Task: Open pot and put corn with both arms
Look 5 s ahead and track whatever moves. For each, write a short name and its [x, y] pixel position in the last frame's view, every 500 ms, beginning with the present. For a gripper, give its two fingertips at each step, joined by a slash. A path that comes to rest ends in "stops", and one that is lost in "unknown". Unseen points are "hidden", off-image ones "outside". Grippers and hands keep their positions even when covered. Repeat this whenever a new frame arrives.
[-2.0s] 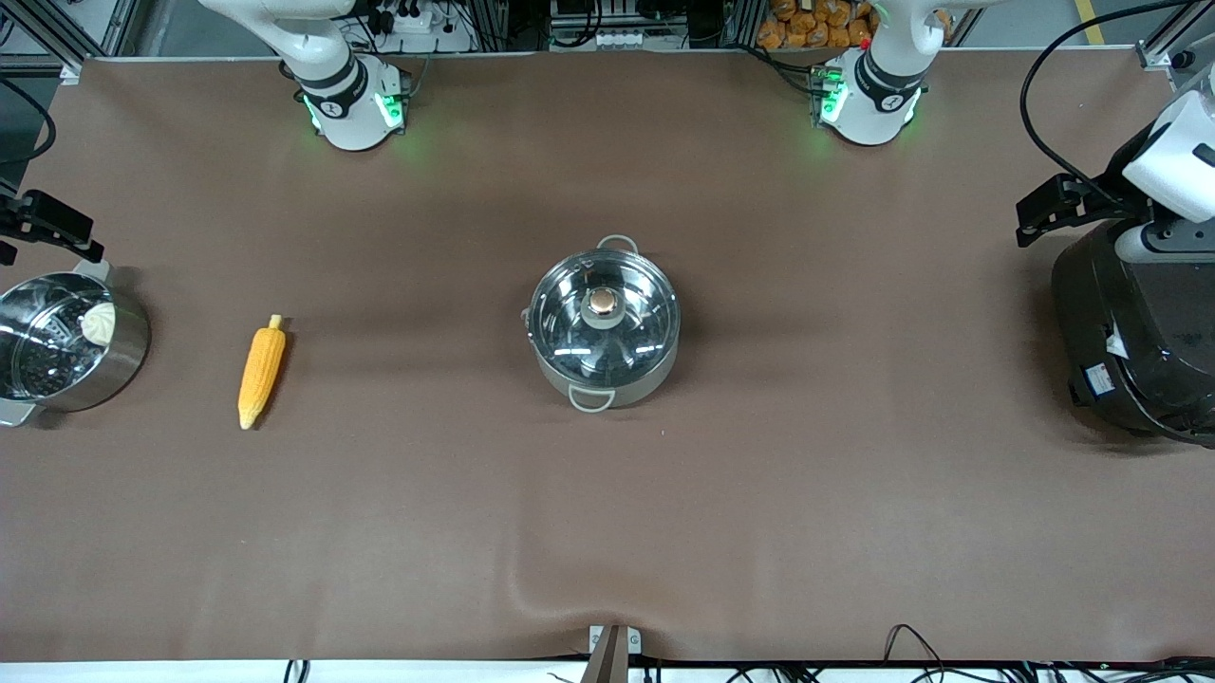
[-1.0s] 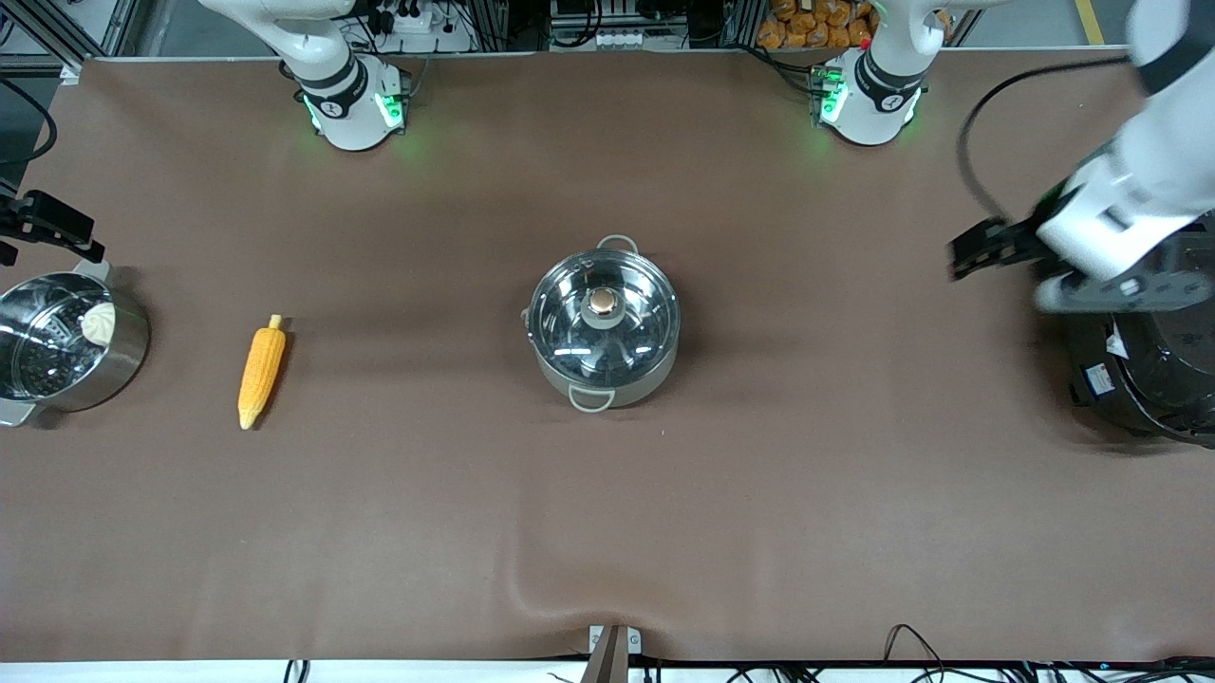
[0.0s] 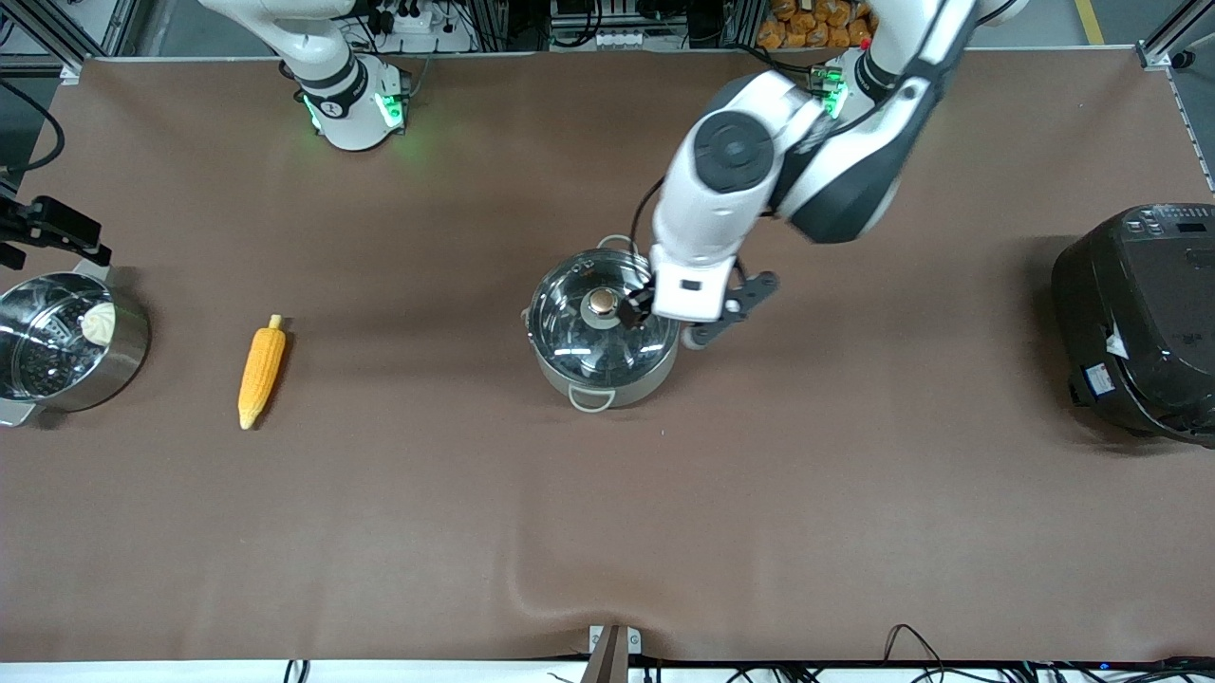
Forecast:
yellow corn cob: [262, 372] [262, 372] [262, 372] [262, 372] [262, 372] [262, 372] [280, 363] [307, 349] [382, 324] [456, 313] [529, 323]
glass pot lid with knob: [604, 315] [604, 315] [604, 315] [604, 315] [604, 315] [611, 311] [696, 305] [805, 300] [853, 307] [876, 315] [864, 326]
robot's left gripper: [635, 322]/[683, 286] [599, 317]/[643, 282] [592, 320]/[633, 284] [587, 324]/[624, 292] [593, 318]/[614, 299] [593, 316]/[615, 297] [674, 285]/[702, 267] [798, 292]/[829, 278] [881, 297]/[911, 288] [864, 319]/[889, 312] [849, 331]/[874, 327]
robot's right gripper: [27, 265]/[107, 262] [109, 333]/[173, 332] [187, 365]/[240, 365] [218, 376]/[268, 375] [226, 381]/[275, 379] [251, 374]/[275, 372] [245, 371]/[269, 368] [298, 355]/[320, 351] [366, 337]/[388, 333] [461, 303]/[485, 298] [542, 321]/[564, 314]

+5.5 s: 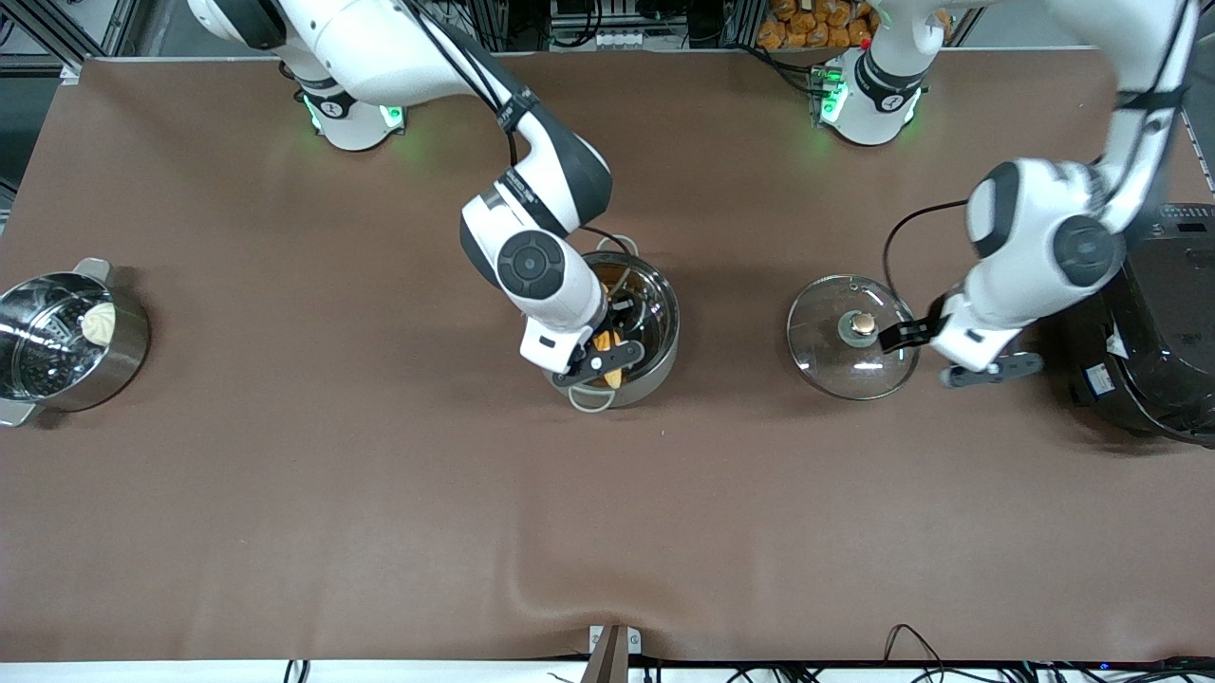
robot's left gripper: [887, 349]/[939, 339] [998, 302]/[1070, 292] [1067, 257]/[1149, 246] [1070, 248]/[1154, 238] [1082, 229]/[1168, 219] [1074, 215]/[1160, 207] [1059, 224]/[1143, 217] [1059, 238]/[1143, 231] [1063, 239]/[1146, 232] [1056, 250]/[1138, 243] [1061, 249]/[1145, 242]
robot's right gripper: [592, 338]/[612, 330] [586, 333]/[605, 324] [579, 329]/[610, 313] [544, 353]/[594, 331] [392, 375]/[449, 355] [164, 327]/[224, 315] [74, 259]/[141, 254] [68, 228]/[142, 228] [54, 233]/[130, 232] stops

